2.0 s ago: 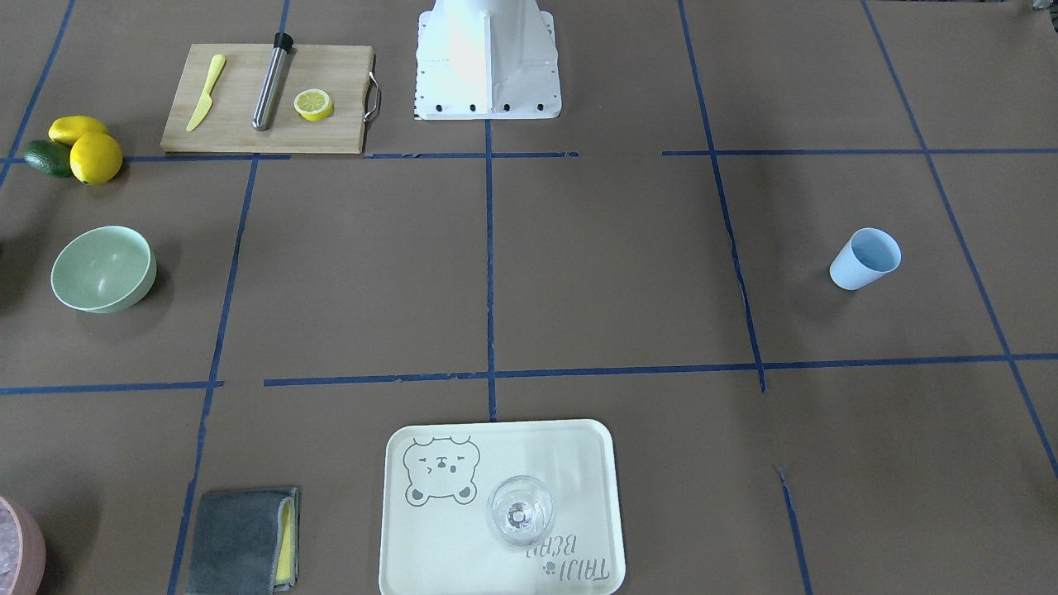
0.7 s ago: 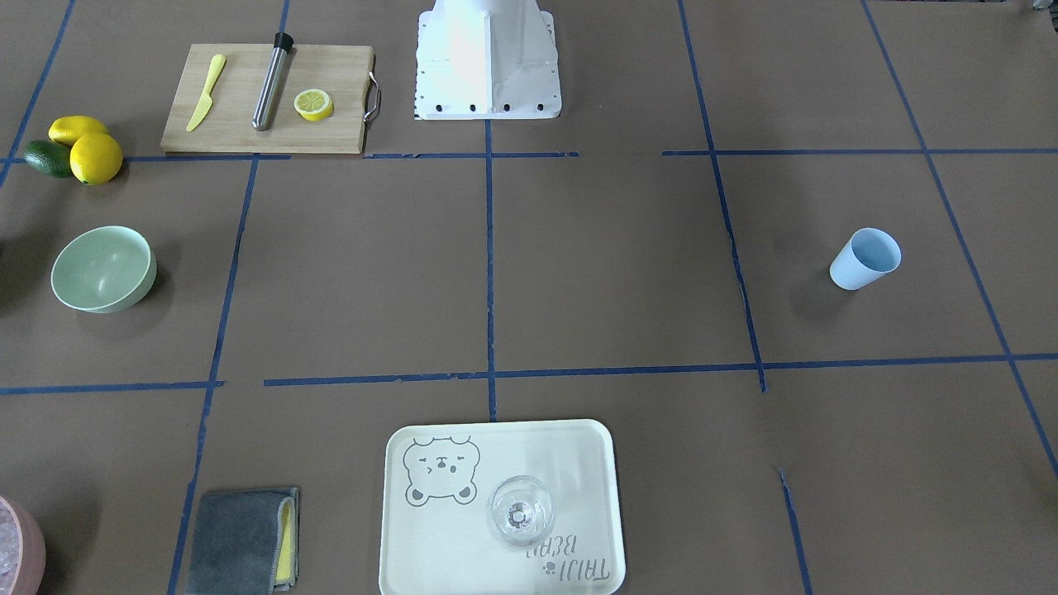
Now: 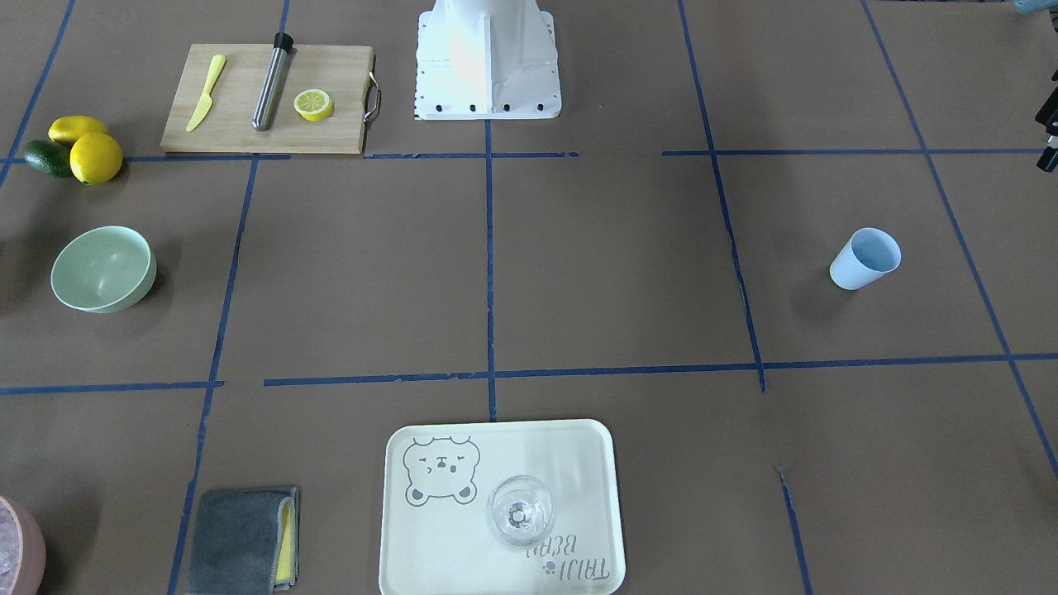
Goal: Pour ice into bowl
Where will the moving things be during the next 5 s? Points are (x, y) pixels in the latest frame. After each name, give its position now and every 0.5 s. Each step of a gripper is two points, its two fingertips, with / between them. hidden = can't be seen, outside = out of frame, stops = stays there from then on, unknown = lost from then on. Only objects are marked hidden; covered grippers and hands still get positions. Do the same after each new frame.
green bowl: (104, 269) (104, 269) (104, 269) (107, 268) (122, 260) (137, 252) (217, 242) (330, 231) (438, 224) (524, 240) (576, 248)
robot's left gripper: outside/(1047, 170) outside/(1005, 179) outside/(994, 180) outside/(991, 179) outside/(983, 180) (1008, 186)/(936, 177) (936, 185)/(875, 179) (877, 196)/(825, 197) (893, 204)/(840, 208) (882, 221)/(830, 226) (877, 232)/(824, 238)
robot's right gripper: outside (5, 272)/outside (62, 273)/(6, 275) (74, 272)/(30, 273) (61, 273)/(58, 273) (92, 258)/(89, 258) (204, 249)/(201, 249) (342, 234)/(339, 234) (428, 224)/(426, 224) (499, 245)/(496, 244) (535, 241)/(533, 240)

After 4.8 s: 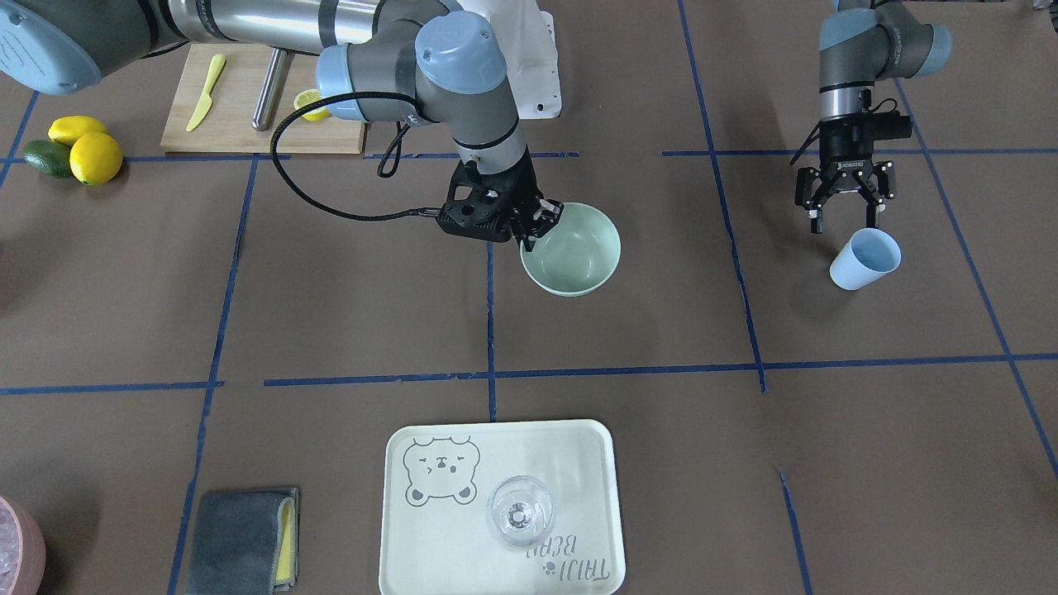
green bowl: (570, 250) (584, 245) (590, 243) (596, 242) (602, 240) (612, 240) stops
light blue cup: (865, 259) (865, 259) (866, 264) (869, 270) (871, 275) (885, 268) (864, 250) (823, 228) (784, 208) (749, 191) (728, 182)
robot's left gripper: (871, 229)/(820, 234) (888, 235)/(836, 243) (896, 262)/(842, 272) (905, 281)/(852, 293) (896, 293)/(853, 300) (920, 289)/(869, 293) (914, 279)/(861, 280) (874, 267)/(821, 265) (814, 230)/(762, 233) (773, 196)/(725, 208) (741, 194)/(706, 215)
robot's right gripper: (523, 245)/(520, 244) (544, 239)/(541, 238) (552, 238)/(549, 237) (552, 237)/(550, 236) (556, 234)/(554, 233) (569, 232)/(567, 232) (598, 243)/(561, 238) (555, 254)/(497, 247) (465, 245)/(407, 241) (442, 244)/(383, 240) (438, 244)/(379, 241)

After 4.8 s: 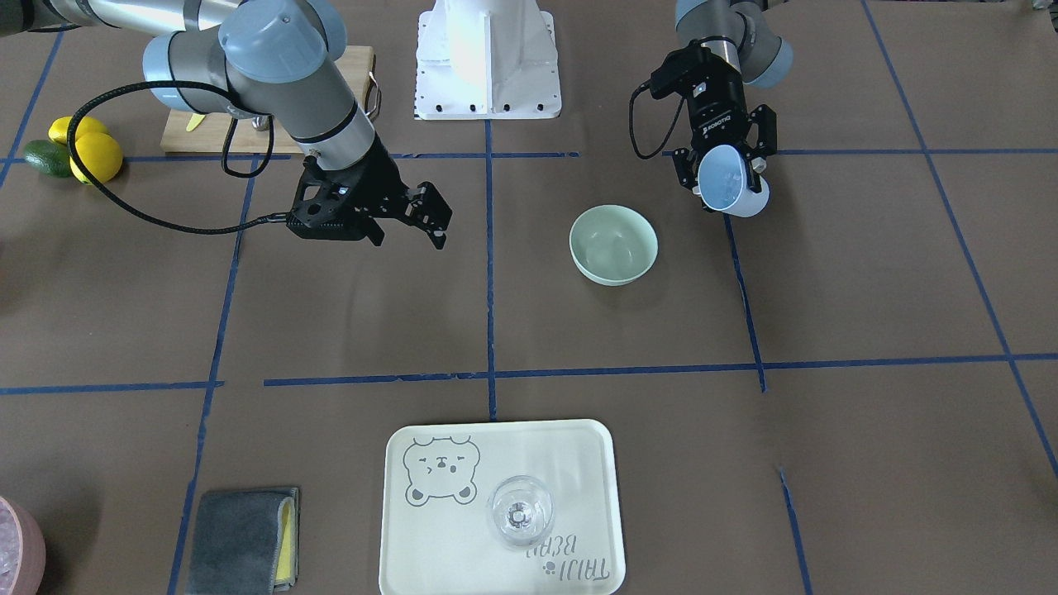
light blue cup: (731, 182) (724, 183) (718, 184) (711, 185) (711, 183) (712, 181) (704, 180) (683, 179) (661, 179) (660, 180) (705, 186)
pile of ice cubes: hidden hidden hidden (627, 235) (620, 241) (613, 248) stops
single ice cube: hidden hidden hidden (598, 248) (550, 271) (497, 297) (465, 312) stops
robot's left gripper: (754, 194)/(713, 212) (717, 199)/(693, 221) (698, 203)/(693, 225) (697, 196)/(705, 217) (694, 195)/(707, 215) (696, 190)/(707, 212) (682, 193)/(688, 213) (668, 189)/(664, 209) (656, 190)/(637, 204) (652, 197)/(622, 202) (687, 200)/(656, 205)

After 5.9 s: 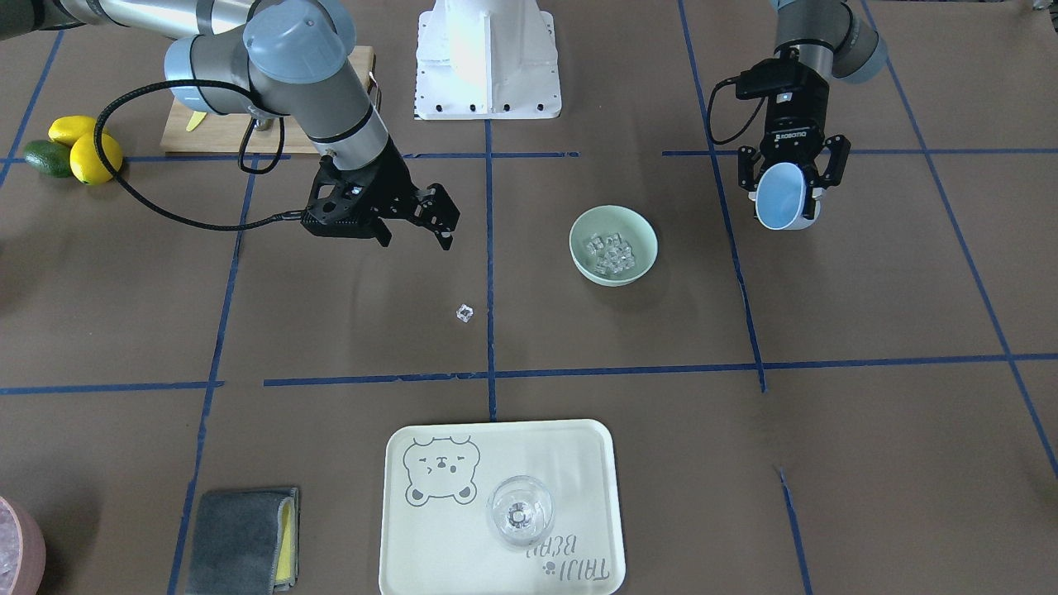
light blue cup: (785, 197) (818, 206) (852, 214) (877, 225) (891, 238) (890, 253) (887, 252) (884, 252) stops
robot's left gripper: (802, 220)/(758, 221) (853, 227)/(807, 226) (874, 235)/(832, 232) (902, 245)/(862, 246) (923, 263)/(884, 269) (916, 268)/(879, 274) (908, 266)/(870, 272) (924, 260)/(870, 270) (926, 257)/(871, 267) (928, 253)/(872, 262) (926, 241)/(867, 248)
robot's right gripper: (444, 245)/(386, 241) (447, 243)/(389, 240) (450, 241)/(392, 239) (450, 241)/(392, 238) (450, 241)/(393, 238) (451, 241)/(393, 238) (452, 240)/(394, 237) (451, 240)/(394, 237) (451, 240)/(394, 237) (452, 239)/(394, 236) (474, 235)/(416, 233)

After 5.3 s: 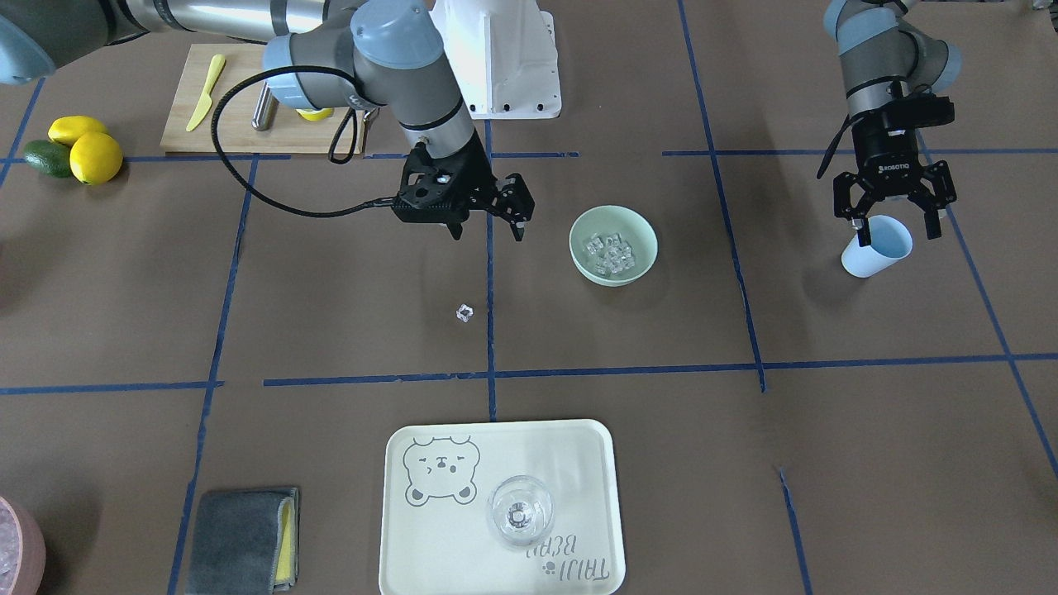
green bowl: (613, 245) (613, 245) (613, 245) (613, 245) (615, 240) (595, 224) (483, 206) (363, 215) (87, 233) (38, 235) (65, 247)
pile of ice cubes: (608, 253) (608, 253) (608, 253) (608, 253) (611, 249) (594, 234) (490, 218) (376, 225) (104, 241) (50, 242) (79, 253)
robot's left gripper: (935, 239)/(870, 247) (996, 247)/(917, 257) (1045, 267)/(953, 278) outside/(995, 294) outside/(1033, 309) outside outside outside outside stops
robot's right gripper: (515, 235)/(457, 234) (570, 246)/(514, 242) (582, 246)/(527, 241) (585, 240)/(533, 236) (565, 242)/(557, 241) (564, 229)/(561, 230) (436, 214)/(434, 214) (232, 240)/(229, 240) (5, 242)/(2, 242) outside (3, 266)/(0, 267)

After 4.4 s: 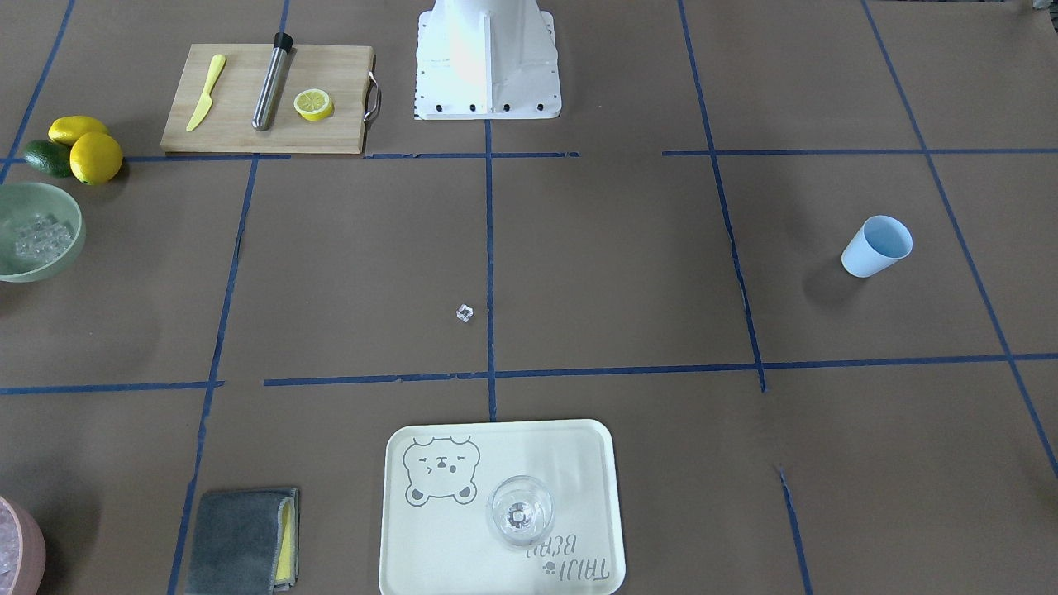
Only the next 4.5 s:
green bowl: (30, 231) (57, 243) (84, 255) (106, 264) stops
pile of ice cubes: (41, 238) (70, 250) (99, 262) (122, 271) stops
robot's right gripper: outside outside (40, 265)/(37, 265) (55, 265)/(38, 267) (46, 251)/outside outside outside outside outside outside

